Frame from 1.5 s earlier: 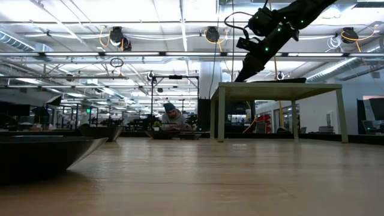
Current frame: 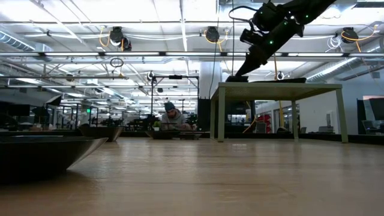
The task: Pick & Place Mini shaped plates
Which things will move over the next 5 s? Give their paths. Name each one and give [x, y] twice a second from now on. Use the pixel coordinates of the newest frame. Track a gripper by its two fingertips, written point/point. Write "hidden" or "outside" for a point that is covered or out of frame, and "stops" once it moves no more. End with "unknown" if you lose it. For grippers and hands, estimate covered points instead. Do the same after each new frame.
small black square plate: [237, 80] [237, 77] [236, 74] [236, 76] [236, 79] [236, 82] [237, 82] [238, 81] [238, 78] [238, 73] [236, 71]
robot's right gripper: [236, 76]/[236, 76] [235, 72]/[235, 72] [235, 64]/[235, 64] [237, 64]/[237, 64] [236, 65]/[236, 65] [238, 66]/[237, 67] [245, 80]/[243, 78] [245, 84]/[242, 82] [242, 87]/[242, 86] [240, 72]/[240, 72] [238, 77]/[238, 77]

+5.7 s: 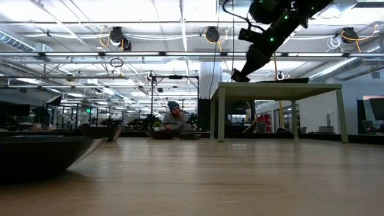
black square bowl: [101, 134] [101, 134] [101, 134] [101, 134] [101, 134] [104, 133] [111, 130] [179, 106] [208, 117] [228, 138] [228, 138]
robot's left gripper: outside outside outside [133, 53]/[139, 50] [94, 109]/[87, 109] [108, 137]/[106, 139] [128, 132]/[128, 132] [196, 85]/[196, 85] [228, 116]/[228, 116] [235, 93]/[236, 93] [207, 35]/[211, 22]
robot's right gripper: [240, 78]/[240, 78] [241, 78]/[241, 78] [240, 66]/[241, 64] [247, 30]/[248, 30] [250, 31]/[252, 30] [252, 36]/[253, 35] [252, 36]/[253, 35] [247, 41]/[248, 40] [240, 38]/[240, 39] [246, 40]/[245, 42] [251, 60]/[244, 64]

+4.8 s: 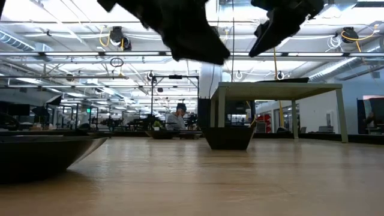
black square bowl: [228, 138] [228, 138] [228, 138] [230, 138] [232, 139] [231, 138] [230, 136] [229, 77] [266, 46] [284, 61] [291, 73]
robot's left gripper: [224, 60]/[228, 53] [194, 0]/outside outside outside outside outside outside outside outside outside [196, 1]/outside
robot's right gripper: [255, 52]/[251, 56] [237, 73]/[229, 78] [225, 140]/[220, 136] [227, 119]/[227, 119] [240, 13]/[240, 13] [241, 98]/[236, 101] [230, 152]/[226, 148] [226, 93]/[226, 93] [262, 38]/[262, 38] [280, 67]/[280, 67] [287, 75]/[287, 75]

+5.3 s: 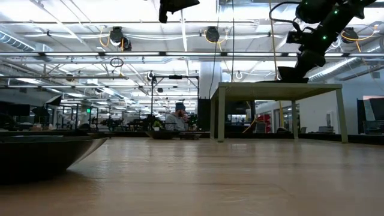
small black square plate: [40, 139] [40, 139] [40, 139] [40, 139] [40, 139] [40, 139] [69, 134] [146, 79] [212, 58] [237, 106] [235, 132]
robot's left gripper: outside [198, 2]/outside [196, 12]/[200, 1] [142, 69]/[148, 56] [30, 110]/[31, 107] [34, 142]/[40, 144] [77, 135]/[78, 135] [181, 53]/[181, 53] [220, 43]/[220, 43] [241, 103]/[241, 103] [240, 122]/[241, 123]
robot's right gripper: [291, 78]/[291, 78] [291, 79]/[291, 78] [291, 57]/[292, 56] [283, 38]/[285, 38] [280, 29]/[282, 29] [278, 33]/[280, 32] [278, 33]/[280, 32] [278, 33]/[280, 32] [276, 32]/[278, 32] [270, 38]/[272, 38] [269, 48]/[270, 48]

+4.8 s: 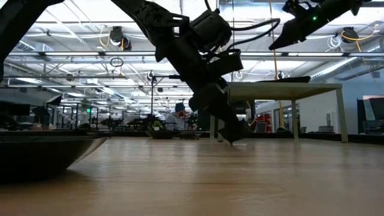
small black square plate: [235, 131] [235, 135] [235, 138] [235, 141] [235, 141] [235, 141] [235, 141] [235, 141] [235, 141] hidden hidden
black round bowl: [163, 134] [163, 134] [163, 134] [163, 134] [163, 134] [163, 134] [165, 124] [200, 85] [205, 125] [227, 139] [233, 144]
robot's left gripper: [240, 123]/[240, 123] [239, 106]/[244, 104] [179, 65]/[182, 68] [166, 119]/[171, 121] [169, 128]/[173, 131] [166, 138]/[169, 139] [171, 122]/[171, 122] [198, 82]/[198, 82] [204, 122]/[203, 123] [234, 109]/[237, 110] [256, 19]/outside
robot's right gripper: [269, 49]/[270, 48] [267, 44]/[268, 44] [267, 44]/[268, 44] [267, 44]/[269, 44] [267, 44]/[269, 44] [267, 43]/[269, 44] [267, 44]/[269, 44] [266, 43]/[268, 43] [258, 33]/[259, 35] [257, 15]/[256, 20] [268, 34]/[266, 38]

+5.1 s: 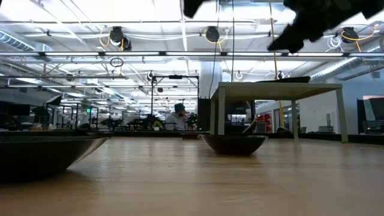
small black square plate: hidden hidden hidden hidden hidden [228, 121] [234, 101] [240, 81] [242, 74] [241, 77] hidden
robot's right gripper: [271, 44]/[268, 48] [273, 93]/[268, 94] [239, 105]/[237, 106] [230, 142]/[231, 139] [231, 148]/[232, 147] [225, 104]/[225, 104] [236, 42]/[236, 42] [243, 68]/[243, 68] [241, 73]/[241, 73] [241, 75]/[241, 75] [243, 78]/[243, 78]

